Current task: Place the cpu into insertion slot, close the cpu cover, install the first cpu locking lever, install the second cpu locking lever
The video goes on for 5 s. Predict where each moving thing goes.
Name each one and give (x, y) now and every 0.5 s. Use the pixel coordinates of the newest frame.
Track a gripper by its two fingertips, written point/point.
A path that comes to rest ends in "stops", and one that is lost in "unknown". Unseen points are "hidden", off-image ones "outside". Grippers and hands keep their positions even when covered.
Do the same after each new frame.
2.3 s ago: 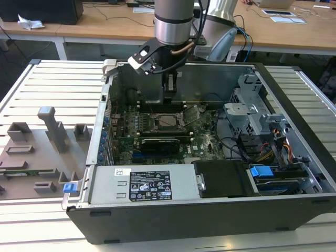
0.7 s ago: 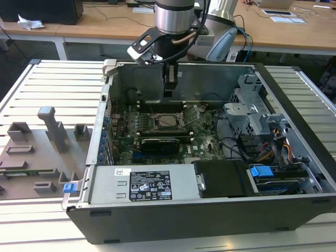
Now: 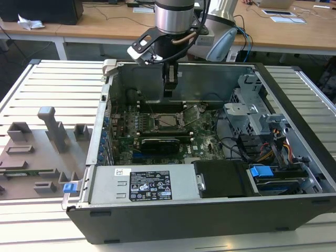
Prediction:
gripper: (168, 97)/(168, 97) (176, 97)/(176, 97) (185, 97)/(185, 97) (194, 97)/(194, 97) (198, 97)/(198, 97) (203, 98)/(203, 97) (205, 99)/(205, 99) (207, 100)/(207, 100) (208, 101)/(208, 101) (209, 102)/(209, 102) (210, 104)/(210, 104)

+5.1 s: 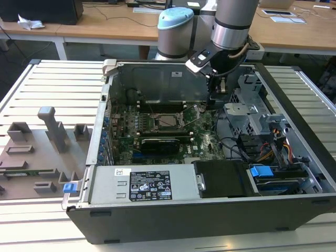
metal cpu cover: (190, 115) (190, 115) (190, 115) (190, 115) (190, 115) (189, 115) (187, 114) (185, 114) (182, 113) (178, 114) (170, 119)
cpu locking lever: (168, 124) (168, 124) (168, 124) (168, 124) (168, 126) (167, 130) stops
gripper: (210, 105)/(210, 105) (210, 107)/(210, 106) (210, 109)/(210, 109) (207, 110)/(207, 110) (205, 112)/(205, 112) (202, 112)/(202, 112) (197, 112)/(197, 112) (193, 112)/(193, 112) (190, 112)/(189, 112) (187, 112)/(187, 112) (184, 112)/(184, 112)

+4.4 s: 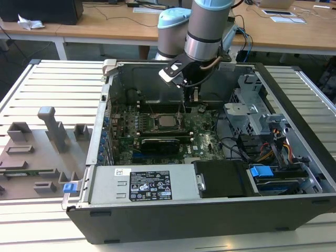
metal cpu cover: (180, 113) (172, 118) (167, 121) stops
gripper: (187, 112)/(187, 112) (184, 112)/(184, 112) (182, 112)/(182, 112) (178, 113)/(178, 112) (175, 113)/(175, 113) (169, 113)/(169, 113) (164, 114)/(164, 114) (163, 115)/(163, 115) (163, 116)/(163, 116) stops

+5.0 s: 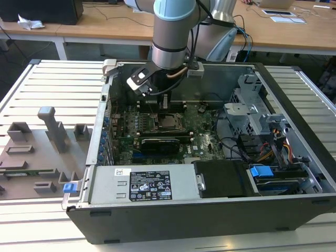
gripper: (162, 118)/(162, 118) (158, 119)/(158, 119) (157, 120)/(157, 120) (157, 120)/(157, 120) (159, 120)/(159, 120) (161, 119)/(161, 119) (166, 119)/(166, 119) (171, 120)/(171, 120) (171, 116)/(171, 116) (172, 113)/(172, 113) (172, 109)/(172, 109)

